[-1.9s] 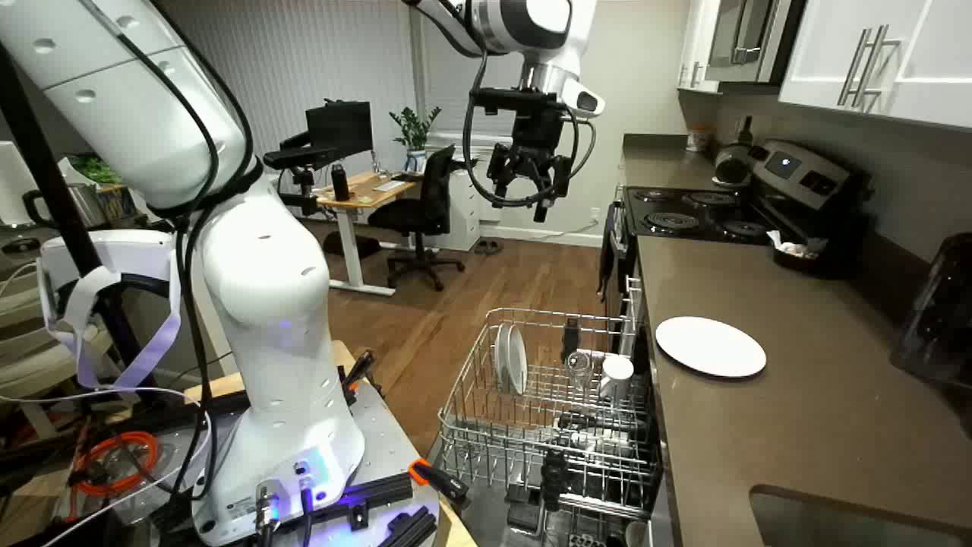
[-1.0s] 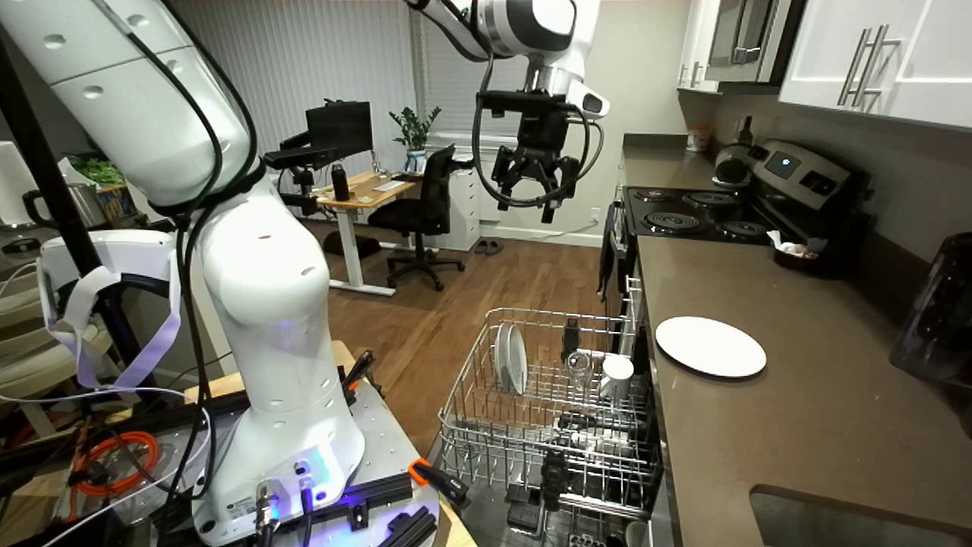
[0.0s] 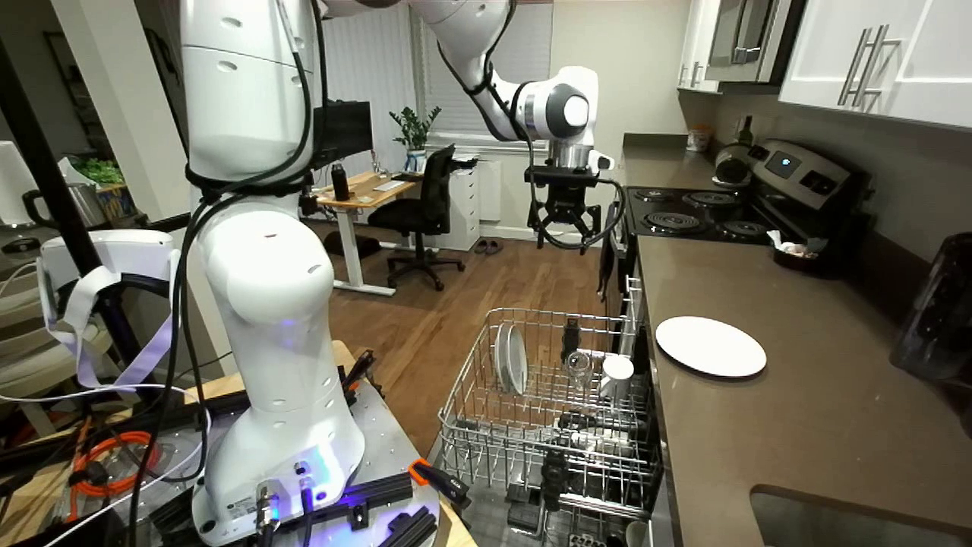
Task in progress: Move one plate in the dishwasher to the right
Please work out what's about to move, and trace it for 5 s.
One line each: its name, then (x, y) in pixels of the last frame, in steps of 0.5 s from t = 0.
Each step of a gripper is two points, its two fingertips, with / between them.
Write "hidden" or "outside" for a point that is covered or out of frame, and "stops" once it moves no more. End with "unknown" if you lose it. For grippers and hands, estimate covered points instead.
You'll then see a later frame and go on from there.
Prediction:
gripper: (581, 255)/(542, 250) (570, 264)/(534, 259) (565, 273)/(530, 268) (552, 291)/(520, 285) (547, 304)/(517, 299) (543, 319)/(513, 312) (541, 328)/(512, 322) (543, 331)/(514, 325) (543, 333)/(515, 327) (544, 332)/(516, 327) (539, 325)/(510, 319)

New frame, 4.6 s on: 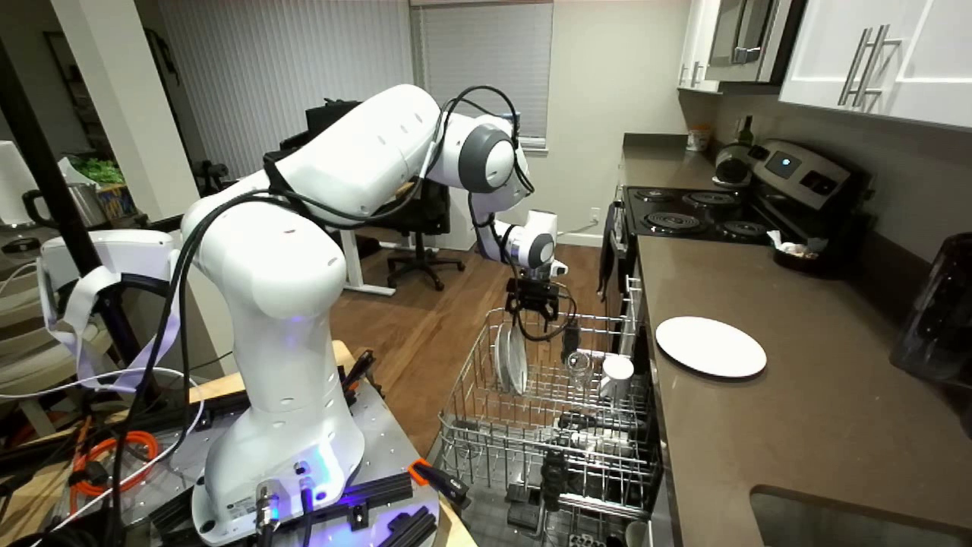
gripper: (544, 331)/(515, 326) (537, 325)/(508, 319) (531, 335)/(502, 328) (527, 336)/(505, 331) (531, 336)/(502, 329) (532, 334)/(503, 328) (534, 334)/(506, 328) (537, 336)/(508, 330) (530, 343)/(511, 338) (522, 337)/(516, 336) (516, 335)/(512, 334)

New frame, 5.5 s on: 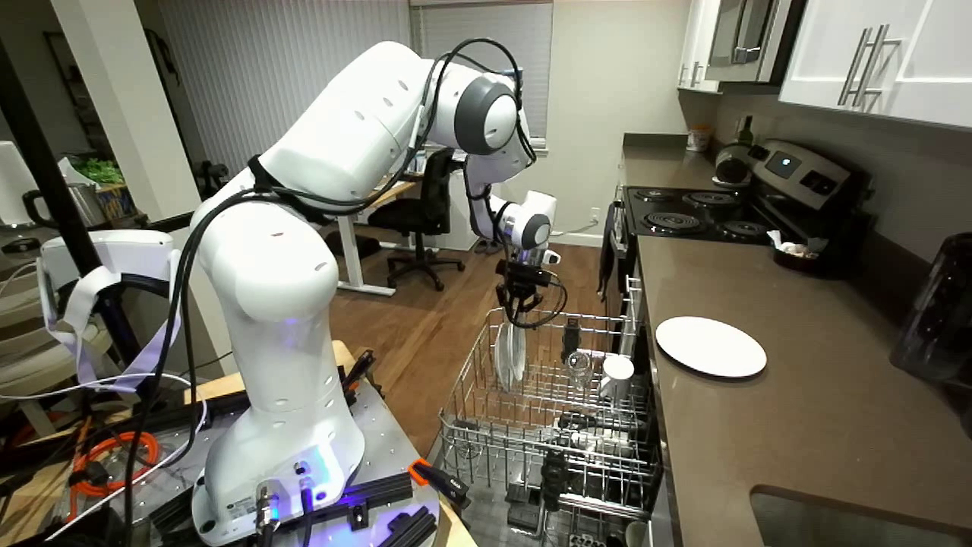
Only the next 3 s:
small white plate: (516, 346) (510, 344) (501, 359) (490, 384) (487, 404) stops
gripper: (514, 323)/(510, 321) (508, 314)/(504, 312) (499, 331)/(495, 329) (490, 352)/(486, 350) (487, 355)/(483, 353) (494, 352)/(489, 350) (503, 350)/(483, 342)

